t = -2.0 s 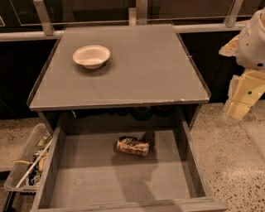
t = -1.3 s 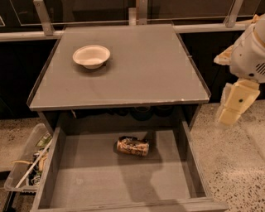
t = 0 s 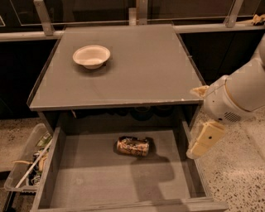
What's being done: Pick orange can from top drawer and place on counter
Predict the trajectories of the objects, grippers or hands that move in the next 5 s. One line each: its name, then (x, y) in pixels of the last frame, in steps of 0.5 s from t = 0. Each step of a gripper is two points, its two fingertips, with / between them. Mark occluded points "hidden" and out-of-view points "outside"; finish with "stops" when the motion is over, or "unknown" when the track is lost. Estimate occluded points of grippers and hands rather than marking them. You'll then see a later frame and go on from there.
robot gripper: (190, 91)/(189, 157) (181, 98)/(180, 161) (162, 111)/(162, 167) (160, 113)/(160, 168) (152, 117)/(152, 169) (146, 120)/(143, 171) (140, 123)/(135, 173) (139, 127)/(135, 166) (139, 131)/(134, 160) (139, 134)/(134, 156) (139, 133)/(134, 155)

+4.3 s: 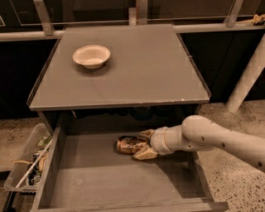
orange can: (133, 145) (133, 145) (134, 144) (135, 141) (139, 132) (144, 117) (148, 96) (151, 82) (155, 65) (157, 46) (153, 39)
robot gripper: (139, 134)/(134, 156) (139, 133)/(134, 156) (139, 133)/(135, 155) (141, 130)/(137, 152) (145, 121)/(142, 144) (150, 106)/(147, 130) (154, 84)/(150, 110) (157, 70)/(152, 95) (162, 53)/(156, 78) (165, 36)/(157, 59) (162, 31)/(153, 51)

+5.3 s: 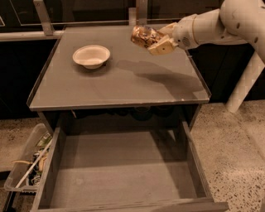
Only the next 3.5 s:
orange can: (149, 38) (146, 46) (143, 54) (141, 60) (140, 63) (139, 65) stops
robot gripper: (157, 31)/(148, 50) (155, 39)/(146, 57) (152, 46)/(143, 65) (149, 53)/(141, 70) (148, 55)/(140, 73) (147, 57)/(139, 74) stops

